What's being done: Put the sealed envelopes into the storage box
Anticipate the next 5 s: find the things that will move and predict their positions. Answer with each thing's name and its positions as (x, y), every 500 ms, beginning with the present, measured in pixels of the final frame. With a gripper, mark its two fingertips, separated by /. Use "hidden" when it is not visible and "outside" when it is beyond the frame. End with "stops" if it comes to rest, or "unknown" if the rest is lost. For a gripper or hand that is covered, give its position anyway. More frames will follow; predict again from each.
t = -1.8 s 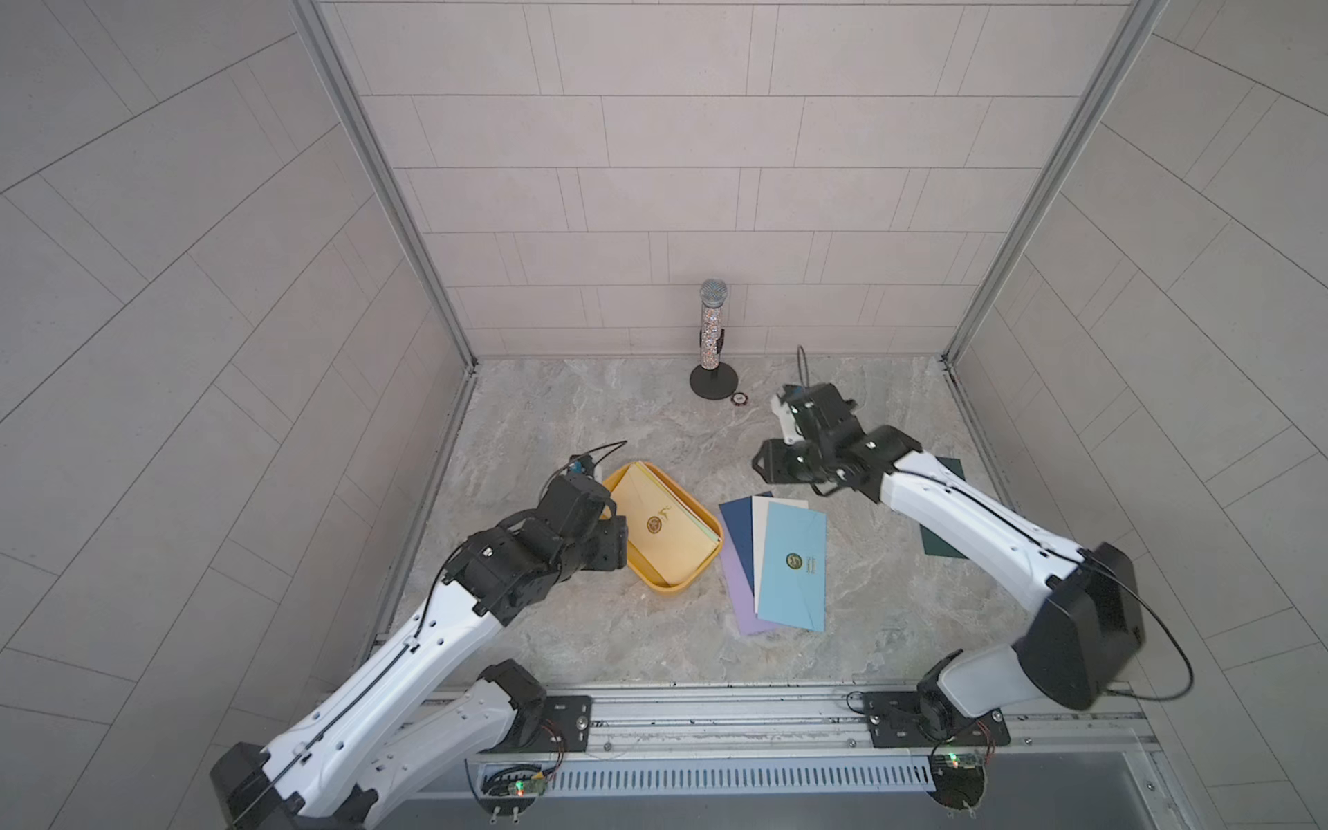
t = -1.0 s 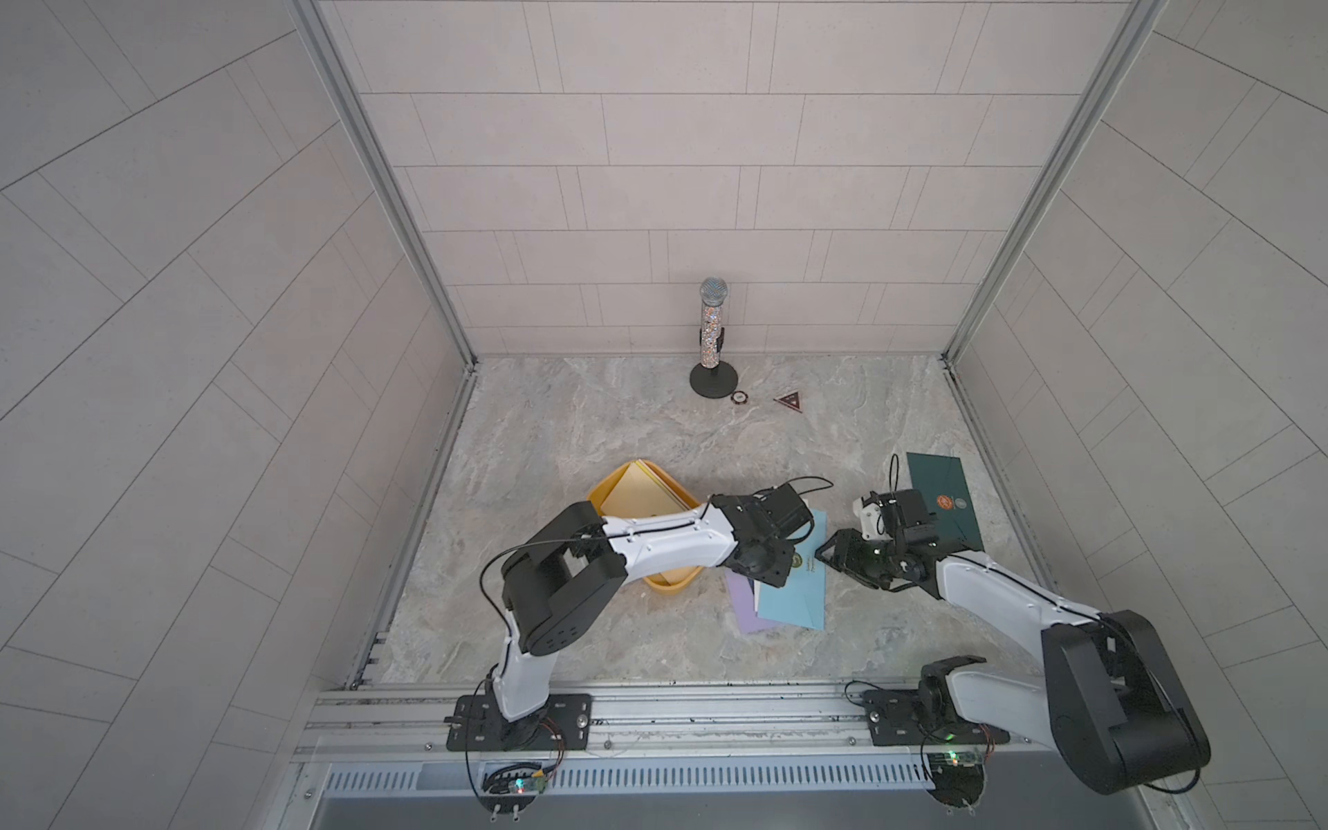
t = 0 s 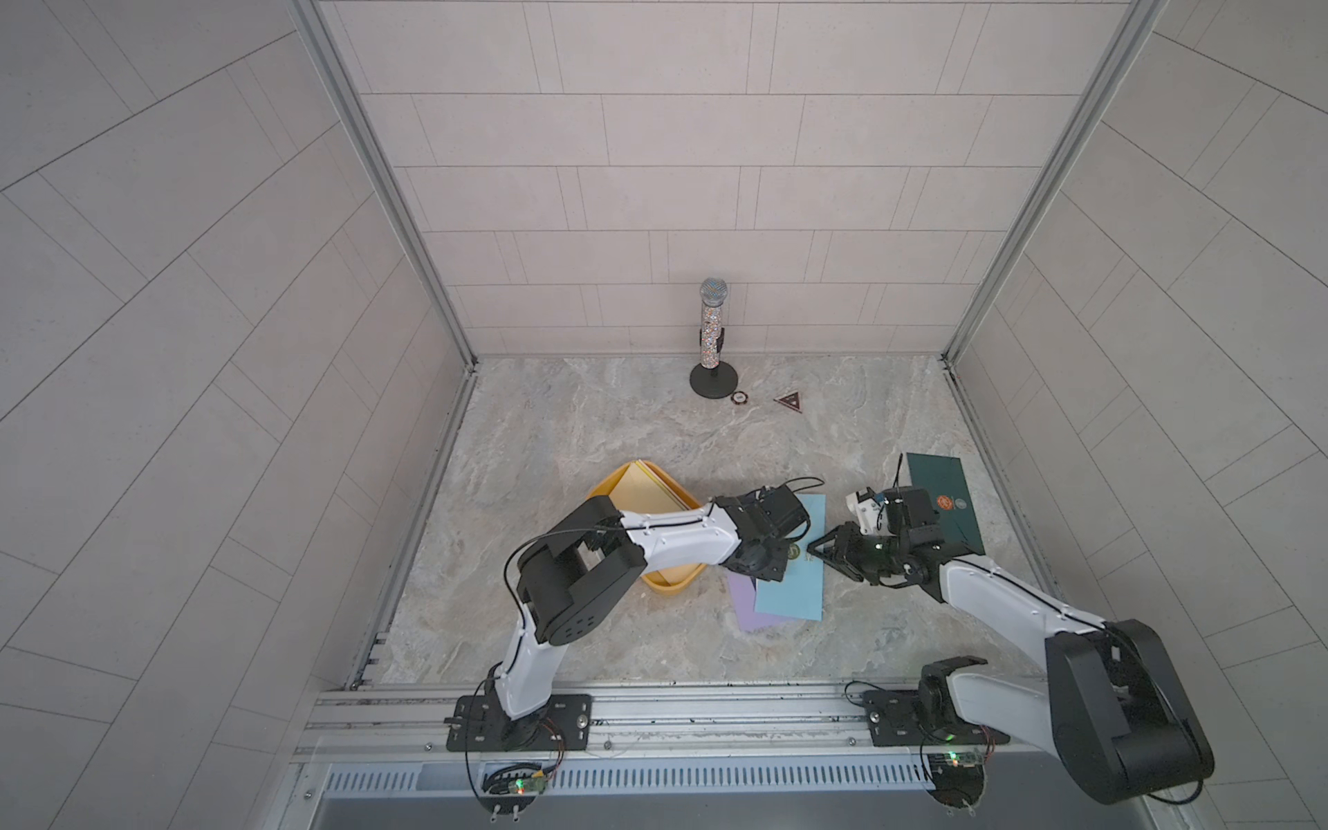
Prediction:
light blue envelope: (793, 552) (793, 552) (758, 522) (715, 484) (672, 485) (668, 513) (664, 519) stops
left gripper: (780, 569)/(789, 552) (780, 569)/(789, 552) (718, 558)/(723, 538) (641, 545)/(641, 521) (597, 549)/(597, 526) (595, 556)/(595, 533) (601, 559)/(601, 535) (606, 562)/(606, 537) (683, 566)/(689, 544) (766, 558)/(774, 542) (781, 558)/(789, 543)
right gripper: (807, 544)/(813, 554) (807, 551)/(810, 556) (769, 519)/(772, 523) (722, 477)/(724, 481) (673, 474)/(676, 478) (668, 498)/(672, 502) (703, 492)/(709, 500) (739, 486)/(745, 498) (820, 542)/(828, 554) stops

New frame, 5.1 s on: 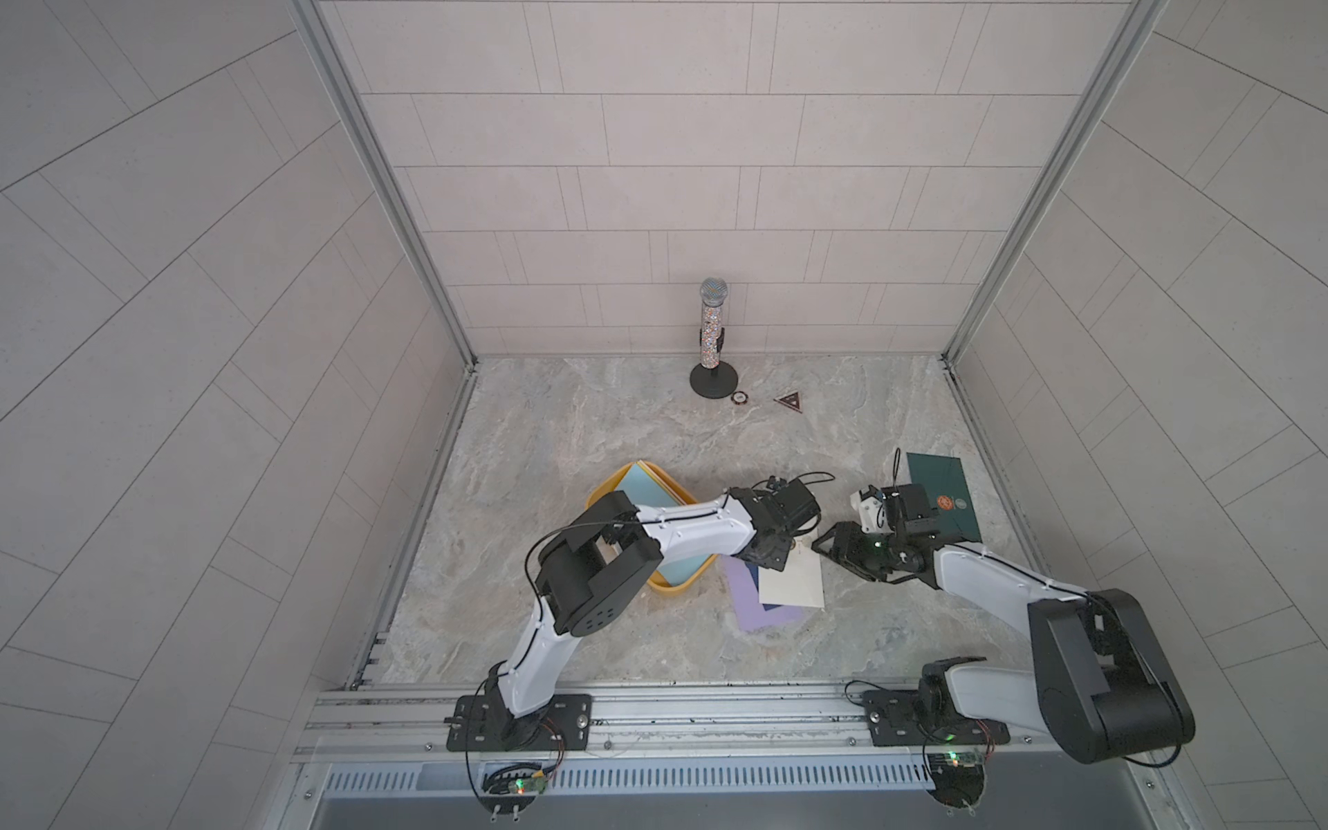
cream envelope: (789, 548) (789, 544) (784, 535) (784, 535) (789, 525) (751, 469) (672, 490) (675, 511) (671, 519) (668, 529) (668, 529)
left gripper: (780, 558)/(789, 544) (778, 556)/(786, 542) (774, 552)/(782, 537) (774, 552)/(782, 537) (772, 556)/(780, 542) (691, 544)/(695, 521) (598, 569)/(602, 544) (604, 566)/(608, 542) (606, 566)/(611, 542) (644, 560)/(651, 536) (737, 550)/(746, 531)
right gripper: (811, 542)/(820, 552) (799, 531)/(811, 544) (805, 531)/(813, 542) (801, 528)/(808, 536) (803, 525)/(805, 529) (761, 467)/(764, 473) (674, 481)/(678, 486) (674, 496)/(679, 501) (678, 491)/(684, 500) (737, 492)/(743, 504) (819, 512)/(825, 522)

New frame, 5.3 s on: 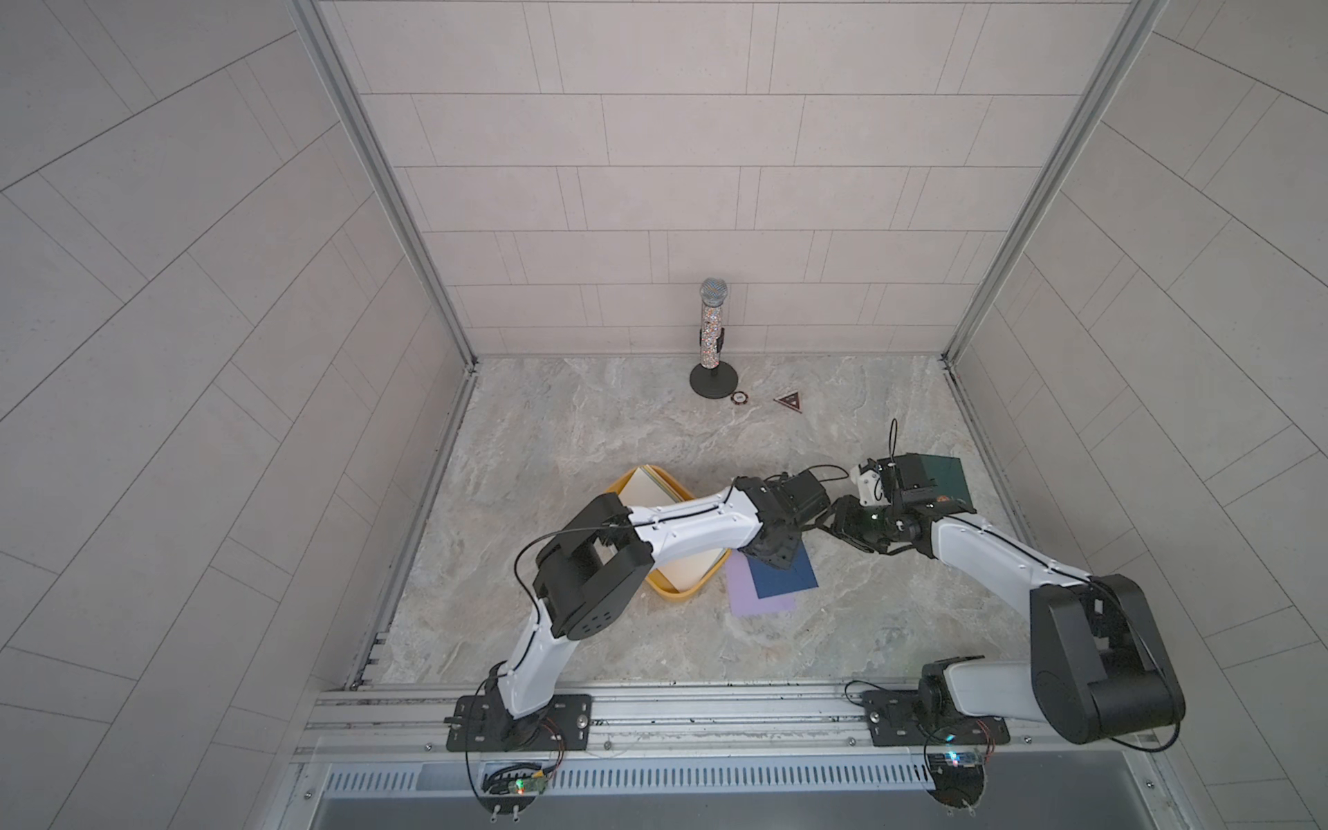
navy blue envelope: (772, 537) (772, 537) (770, 537) (763, 534) (757, 532) (755, 532) (758, 520) (752, 479) (675, 477) (660, 502) (655, 514)
left gripper: (784, 554)/(795, 537) (773, 548)/(783, 533) (768, 546)/(778, 531) (765, 543)/(776, 529) (762, 540)/(773, 526) (760, 539)/(770, 525) (753, 534)/(763, 518) (703, 526)/(710, 506) (609, 560)/(610, 535) (598, 564)/(598, 539) (608, 564)/(609, 539)
right gripper: (818, 517)/(824, 527) (803, 521)/(811, 533) (791, 524)/(800, 537) (781, 521)/(793, 536) (777, 529)/(787, 540) (778, 534)/(783, 541) (781, 522)/(783, 526) (768, 480)/(771, 485) (688, 470)/(690, 474) (671, 487)/(675, 491) (713, 485)/(718, 493)

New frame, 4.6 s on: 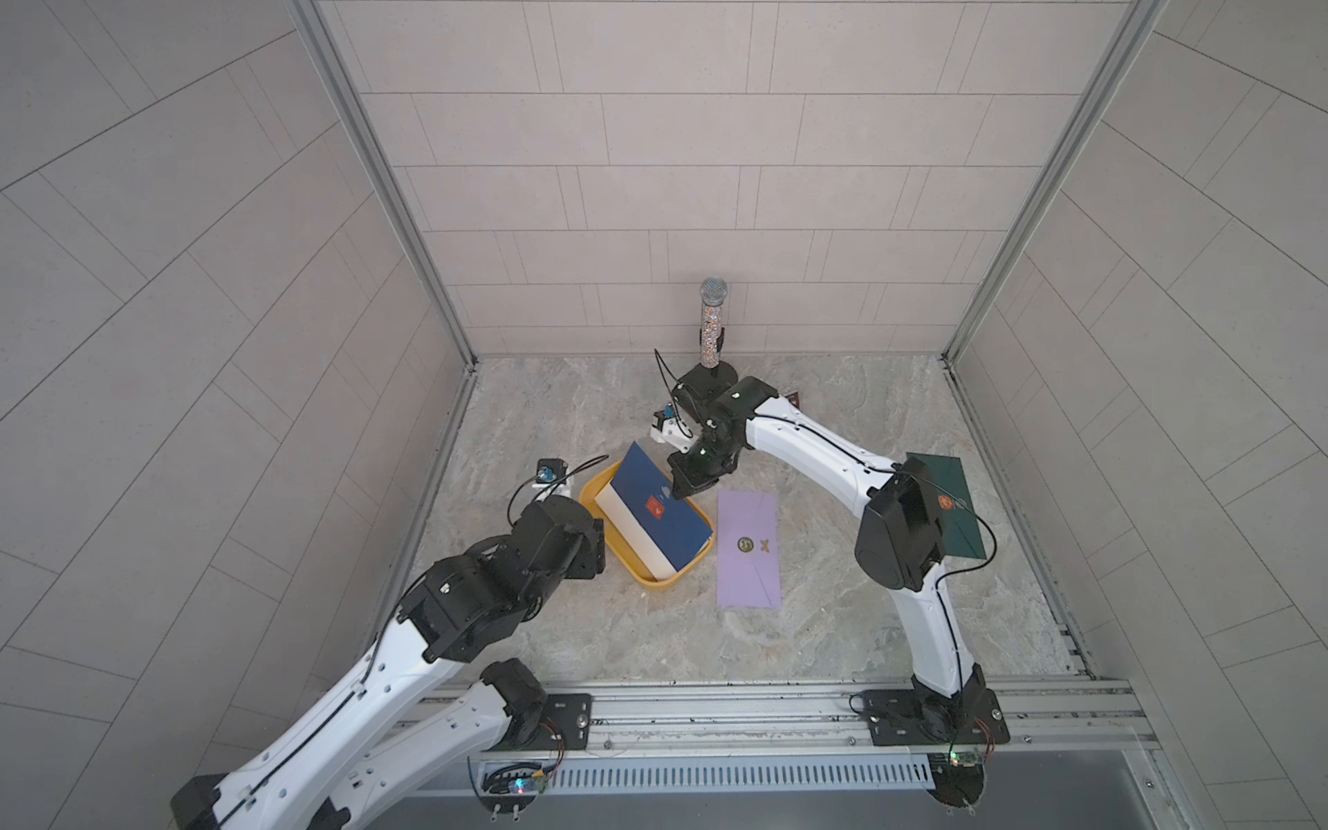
navy blue envelope: (660, 506) (654, 515) (652, 519) (645, 515) (624, 506) (612, 502) stops
yellow storage box: (647, 521) (647, 521) (647, 521) (640, 517) (619, 510) (608, 506) stops
left gripper: (598, 564)/(598, 539) (609, 564)/(611, 539) (694, 564)/(700, 543) (740, 558)/(748, 541) (723, 548)/(730, 531) (732, 545)/(736, 530) (741, 545)/(744, 530) (742, 545)/(744, 530) (738, 552)/(740, 537) (741, 575)/(745, 560) (745, 585)/(747, 570)
right gripper: (670, 490)/(674, 494) (719, 484)/(725, 492) (789, 518)/(796, 529) (824, 540)/(832, 553) (810, 538)/(817, 549) (776, 537)/(784, 548) (759, 525)/(771, 540) (766, 517)/(778, 532) (777, 532)/(786, 541) (784, 569)/(792, 577) (773, 579)/(783, 589)

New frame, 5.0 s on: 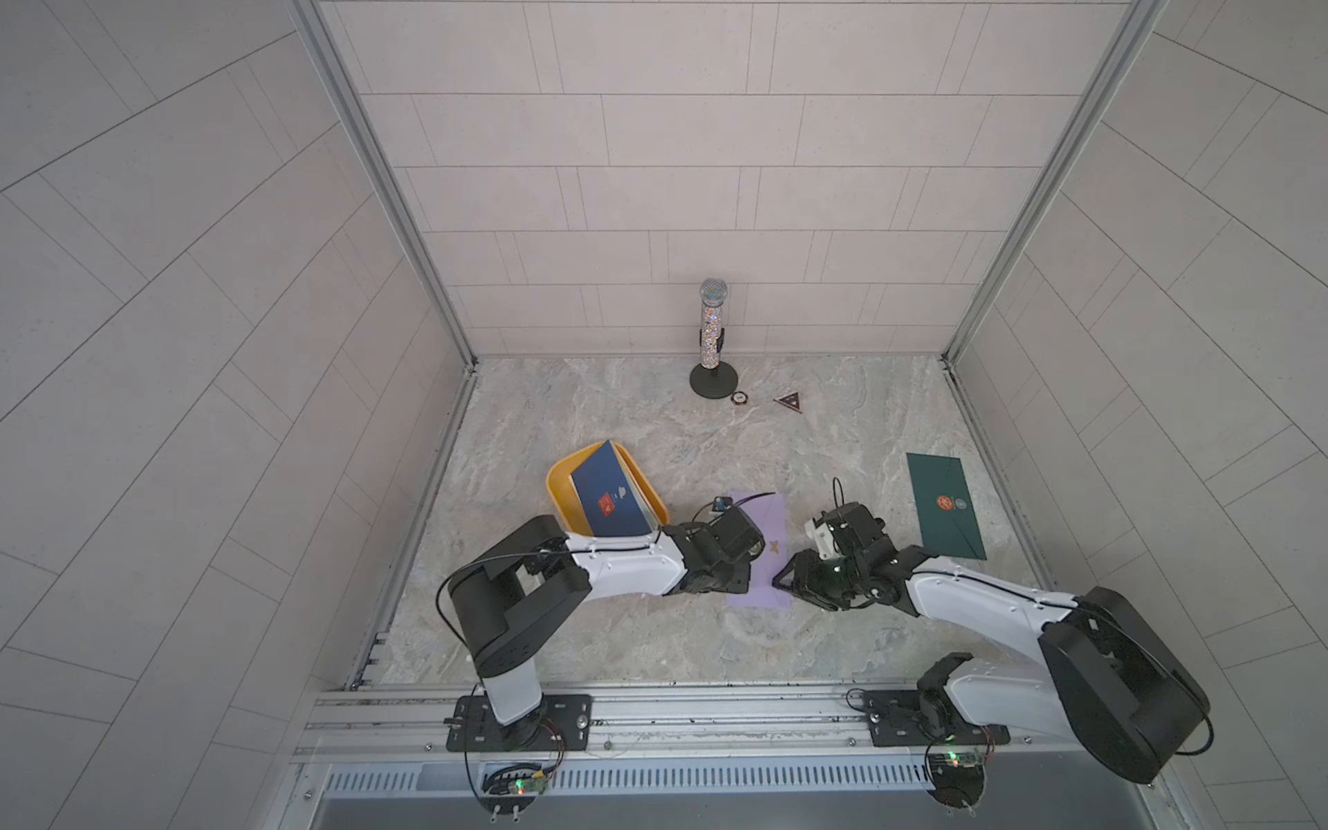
lilac envelope: (759, 548) (755, 548) (754, 542) (753, 535) (759, 511) (737, 473) (673, 473) (646, 469) (641, 461) (637, 452) (633, 452)
left gripper: (745, 585)/(747, 571) (745, 585)/(747, 571) (745, 585)/(747, 571) (745, 585)/(747, 571) (726, 594)/(730, 576) (656, 558)/(656, 537) (606, 554)/(606, 532) (583, 552)/(583, 529) stops
right gripper: (772, 579)/(782, 589) (770, 575)/(780, 585) (767, 562)/(773, 571) (764, 550)/(766, 556) (769, 524)/(771, 529) (749, 483)/(751, 490) (684, 481)/(686, 487) (656, 475)/(658, 481) (647, 469)/(650, 473) stops

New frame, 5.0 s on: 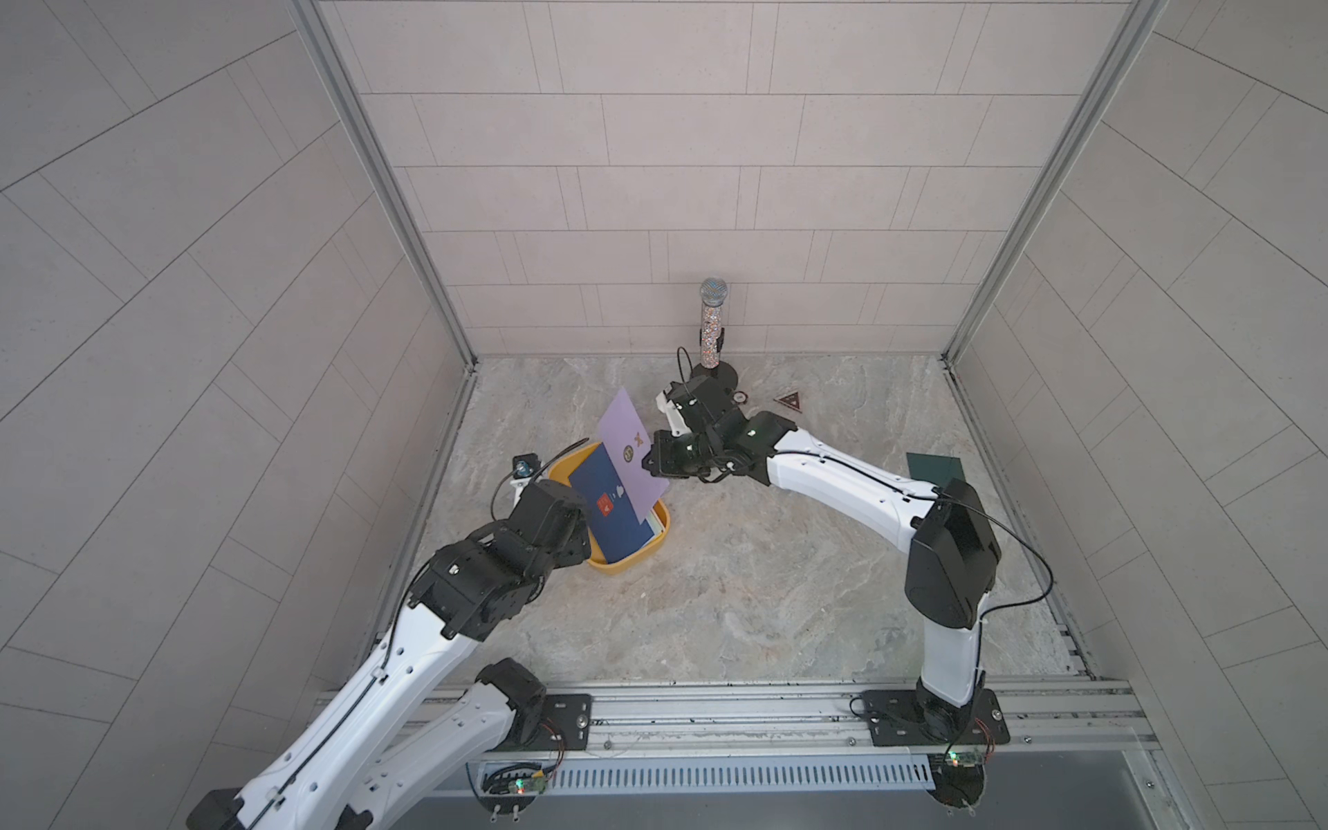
lilac envelope: (633, 452) (618, 488) (610, 502) stops
dark green envelope: (944, 504) (944, 504) (944, 504) (944, 504) (944, 504) (944, 504) (907, 503) (869, 502) (869, 502) (849, 505) (809, 526)
left gripper: (583, 552)/(583, 529) (583, 554)/(583, 531) (583, 556)/(583, 533) (583, 556)/(583, 533) (585, 556)/(585, 533) (587, 556)/(587, 533) (588, 557)/(588, 534) (592, 560)/(592, 537) (597, 561)/(597, 538) (598, 560)/(598, 537) (613, 564)/(613, 539)
right gripper: (641, 461)/(643, 465) (627, 492)/(629, 496) (620, 498)/(625, 508) (683, 469)/(689, 479) (845, 467)/(850, 479) (904, 480)/(911, 492) (851, 493)/(859, 504) (777, 491)/(784, 502) (829, 490)/(836, 501) (834, 499)/(842, 509) (786, 517)/(794, 529)

